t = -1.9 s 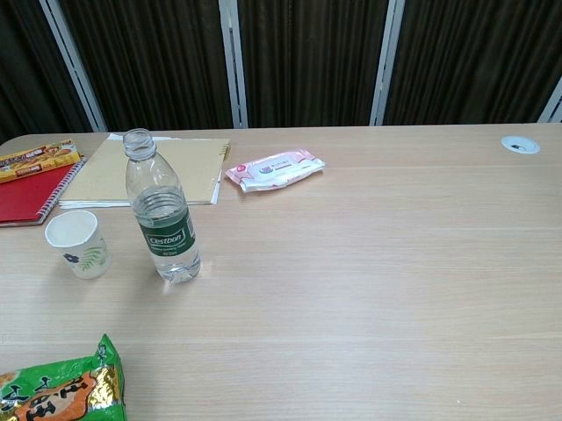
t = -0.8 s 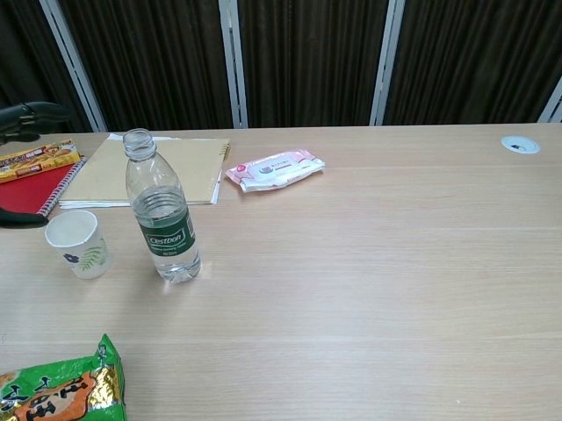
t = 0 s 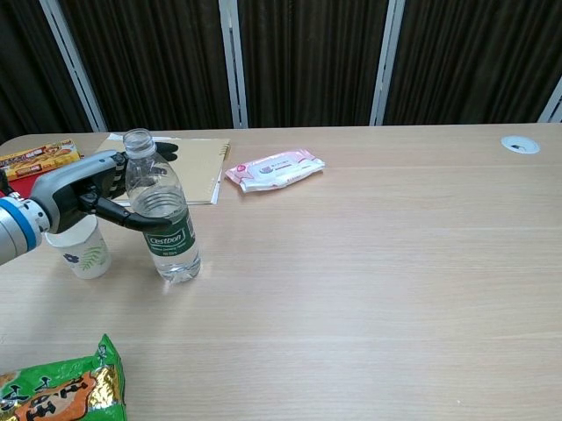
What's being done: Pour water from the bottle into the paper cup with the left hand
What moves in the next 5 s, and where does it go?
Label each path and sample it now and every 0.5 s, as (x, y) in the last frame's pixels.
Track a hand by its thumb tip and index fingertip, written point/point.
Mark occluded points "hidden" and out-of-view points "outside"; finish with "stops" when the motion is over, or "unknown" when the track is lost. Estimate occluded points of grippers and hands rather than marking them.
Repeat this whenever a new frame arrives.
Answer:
clear plastic water bottle with green label: (162, 210) (168, 208) (178, 203) (183, 174) (88, 119) (11, 108) (5, 155) (5, 179) (7, 182) (8, 184) (8, 187)
left robot hand: (170, 225)/(177, 147) (199, 228)/(202, 162) (209, 213)/(218, 190) (213, 182)/(219, 168) (120, 128)/(127, 113) (38, 127)/(48, 108) (15, 182)/(27, 158) (7, 209)/(15, 167) (4, 211)/(17, 164) (1, 211)/(20, 166) (0, 212)/(20, 168)

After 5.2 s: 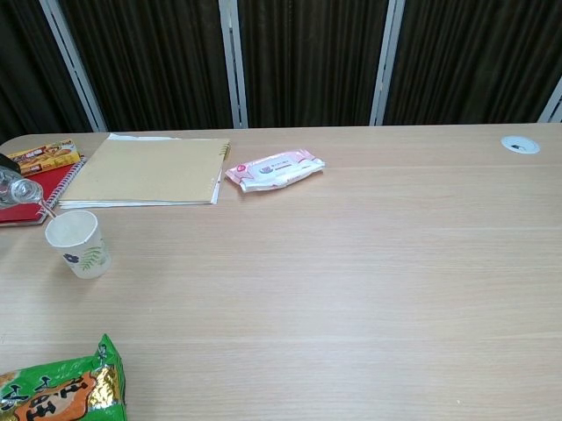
clear plastic water bottle with green label: (8, 188) (8, 187) (9, 186) (10, 184) (3, 149) (39, 118) (159, 117) (202, 174) (197, 212) (194, 220) (192, 222)
left robot hand: (0, 212)/(19, 168) (0, 210)/(18, 166) (0, 210)/(20, 165) (1, 208)/(22, 164) (2, 182)/(20, 147) (66, 125)/(75, 95) (194, 127)/(201, 108) (236, 182)/(239, 167) (229, 220)/(233, 198) (224, 245)/(236, 193) (190, 235)/(206, 160)

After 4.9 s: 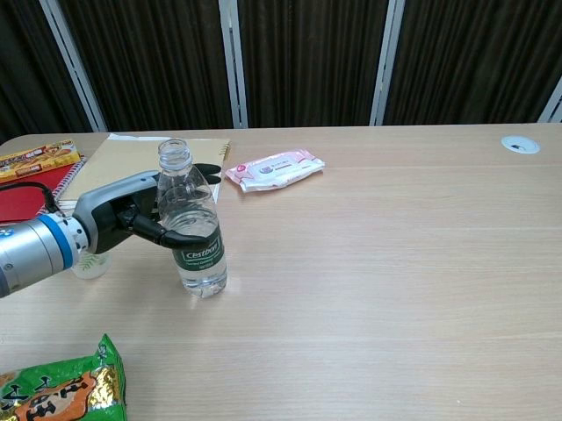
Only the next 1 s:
left robot hand: (208, 242)/(220, 168) (118, 205)/(148, 125) outside

